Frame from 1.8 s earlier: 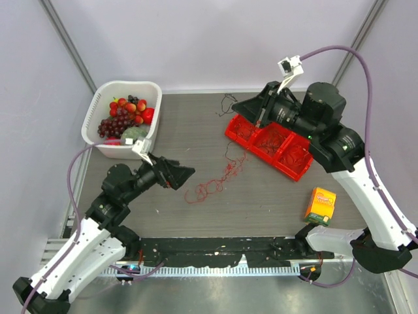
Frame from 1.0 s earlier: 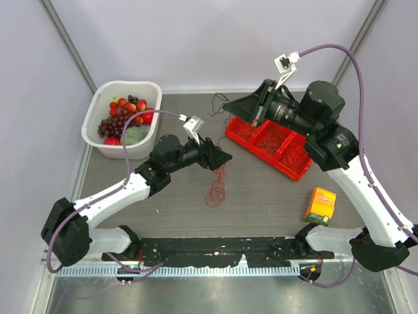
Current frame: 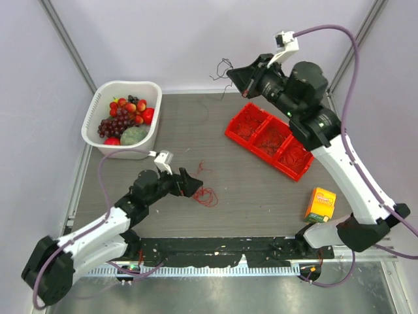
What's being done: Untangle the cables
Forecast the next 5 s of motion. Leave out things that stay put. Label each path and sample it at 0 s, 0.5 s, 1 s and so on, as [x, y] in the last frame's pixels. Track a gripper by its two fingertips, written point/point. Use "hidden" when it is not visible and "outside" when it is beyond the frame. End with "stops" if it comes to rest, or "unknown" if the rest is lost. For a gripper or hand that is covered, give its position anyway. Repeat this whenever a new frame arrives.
black cable: [217, 88] [239, 85] [254, 84] [259, 84] [261, 89] [255, 113] [250, 122] stops
red cable: [204, 186] [201, 184] [199, 183] [199, 183] [199, 183] [199, 183] [199, 183] [199, 183] [199, 183] [199, 183] [197, 177]
red cable: [205, 194] [204, 193] [204, 193] [204, 193] [204, 193] [204, 193] [204, 193] [204, 193] [204, 193] [204, 193] [199, 188]
robot's left gripper: [185, 177]/[201, 181] [171, 172]/[187, 178] [168, 172]/[184, 178] [169, 173]/[185, 179] [170, 174]/[185, 179] [170, 174]/[186, 179] [169, 176]/[185, 181] [172, 184]/[190, 184] [176, 186]/[192, 184] [182, 185]/[193, 183] [189, 174]/[190, 174]
robot's right gripper: [230, 71]/[230, 71] [251, 81]/[251, 81] [260, 84]/[260, 84] [265, 85]/[265, 85] [269, 74]/[269, 74] [263, 107]/[263, 107] [252, 123]/[252, 123] [250, 116]/[259, 115] [232, 134]/[245, 132] [209, 197]/[220, 194] [205, 193]/[212, 191]

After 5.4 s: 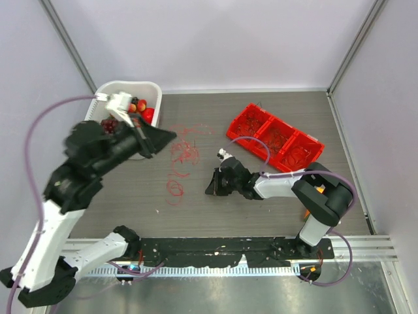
red cable: [185, 148] [177, 155] [187, 160] [187, 167] [183, 167] [180, 159] [177, 151] [174, 143] [168, 131] [119, 72] [147, 100]
red cable: [180, 167] [172, 180] [189, 175] [187, 183] [184, 184] [190, 185] [195, 186] [193, 189] [191, 193] [207, 194] [215, 192]
red cable: [178, 178] [171, 192] [190, 183] [188, 192] [187, 193] [191, 192] [195, 191] [193, 192] [191, 195] [208, 195] [219, 197]
robot's left gripper: [174, 134]/[175, 134] [178, 133]/[179, 133] [184, 143]/[184, 143] [185, 144]/[186, 144] [184, 144]/[184, 144] [190, 140]/[190, 140] [163, 111]/[163, 111] [160, 98]/[161, 98] [155, 92]/[155, 92] [104, 62]/[105, 62] [114, 71]/[114, 71]
robot's right gripper: [207, 191]/[207, 191] [203, 174]/[214, 170] [197, 147]/[209, 143] [185, 148]/[197, 143] [187, 158]/[199, 154] [177, 170]/[186, 167] [211, 179]/[223, 179] [203, 173]/[216, 164] [176, 169]/[185, 159] [202, 185]/[208, 184] [215, 174]/[228, 171]

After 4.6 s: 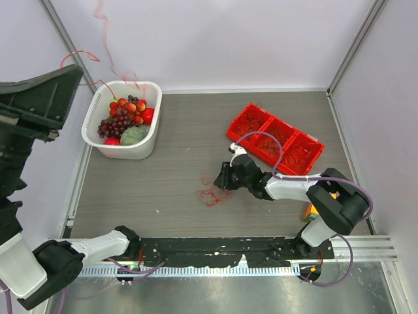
red cable: [104, 56] [161, 114] [173, 125] [172, 169] [171, 184] [168, 194] [165, 206] [165, 213] [176, 205] [193, 173] [264, 118]
red cable: [213, 195] [221, 198] [220, 194] stops
robot's left gripper: [83, 64]/[83, 64] [137, 78]/[138, 78] [168, 99]/[169, 99] [182, 151]/[182, 151] [168, 167]/[171, 166] [141, 181]/[160, 172] [136, 182]/[155, 172] [135, 182]/[153, 173] [137, 181]/[155, 172] [140, 179]/[158, 171] [141, 179]/[159, 171]
robot's right gripper: [215, 183]/[220, 183] [216, 168]/[229, 164] [223, 163]/[237, 159] [219, 169]/[233, 165] [199, 184]/[212, 179] [180, 188]/[192, 179] [167, 201]/[177, 189] [172, 198]/[173, 197] [182, 179]/[182, 179] [197, 145]/[197, 145] [263, 98]/[263, 98]

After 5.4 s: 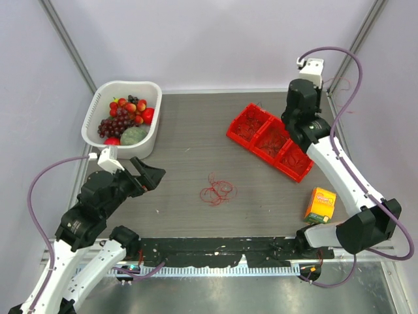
red cable: [337, 95] [340, 112] [315, 137] [297, 155] stops
red cable: [217, 191] [217, 191] [217, 191] [217, 191] [217, 191] [217, 191] [217, 191] [217, 191] [216, 192] [213, 189] [208, 179]
red cable: [219, 192] [219, 192] [219, 192] [219, 192] [219, 192] [219, 192] [219, 192] [219, 192] [218, 193] [217, 187] [217, 169]
robot's left gripper: [145, 177]/[164, 169] [154, 177]/[171, 172] [155, 179]/[173, 174] [156, 179]/[173, 175] [156, 180]/[173, 176] [180, 187]/[192, 183] [194, 184]/[204, 180] [204, 177]/[214, 174] [208, 181]/[215, 180] [203, 180]/[214, 179] [199, 188]/[212, 187]
robot's right gripper: [317, 93]/[317, 93] [323, 114]/[323, 114] [293, 137]/[293, 137] [289, 150]/[289, 150] [299, 156]/[299, 156] [298, 154]/[303, 156] [303, 142]/[315, 148] [237, 172]/[247, 171] [231, 191]/[231, 191] [226, 180]/[226, 180] [224, 175]/[224, 175]

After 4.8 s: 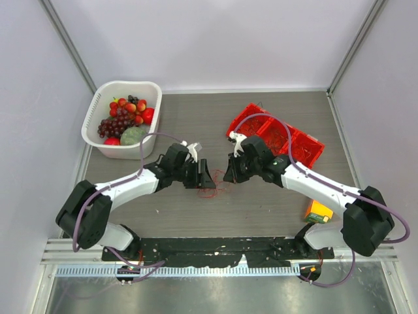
red cable: [212, 187] [205, 170] [193, 159] [169, 160] [175, 157] [174, 177] [174, 195] [178, 191] stops
red cable: [217, 184] [217, 154] [217, 143] [219, 172] [219, 190] [219, 190] [220, 189] [227, 188] [234, 193] [235, 193] [239, 187]
robot's left gripper: [205, 186]/[214, 185] [198, 185]/[209, 183] [189, 182]/[190, 182] [149, 147]/[150, 147] [162, 144]/[162, 144] [176, 179]/[177, 179] [163, 188]/[181, 185] [161, 189]/[179, 187] [164, 190]/[181, 189] stops
robot's right gripper: [225, 179]/[225, 179] [224, 155]/[224, 155] [239, 115]/[241, 115] [238, 183]/[246, 181] [211, 169]/[222, 162] [217, 174]/[230, 169] [220, 179]/[236, 171] [225, 180]/[225, 180] [222, 183]/[234, 178] [229, 196]/[242, 189] [237, 190]/[237, 190]

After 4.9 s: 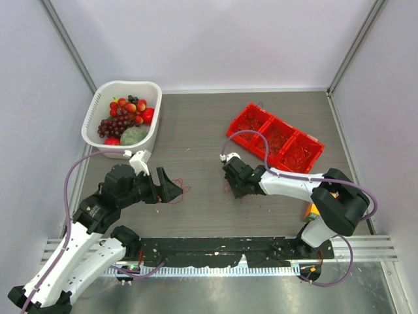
red cable: [235, 192] [254, 169] [290, 155] [298, 156] [298, 156] [298, 156] [298, 156] [297, 157] [295, 159] [291, 164] [291, 164]
robot's left gripper: [165, 190]/[182, 190] [164, 188]/[180, 188] [164, 189]/[181, 189] [164, 189]/[181, 188] [164, 191]/[181, 189] [164, 191]/[181, 188] [170, 191]/[185, 189] [180, 188]/[192, 188] [190, 183]/[199, 185] [196, 177]/[205, 179] [193, 180]/[202, 182]
robot's right gripper: [236, 193]/[239, 191] [252, 164]/[252, 164] [299, 144]/[299, 144] [297, 154]/[297, 154] [298, 143]/[309, 147] [303, 136]/[318, 140] [299, 144]/[317, 149] [301, 127]/[312, 130] [297, 123]/[319, 130] [288, 123]/[306, 131] [275, 173]/[288, 184]

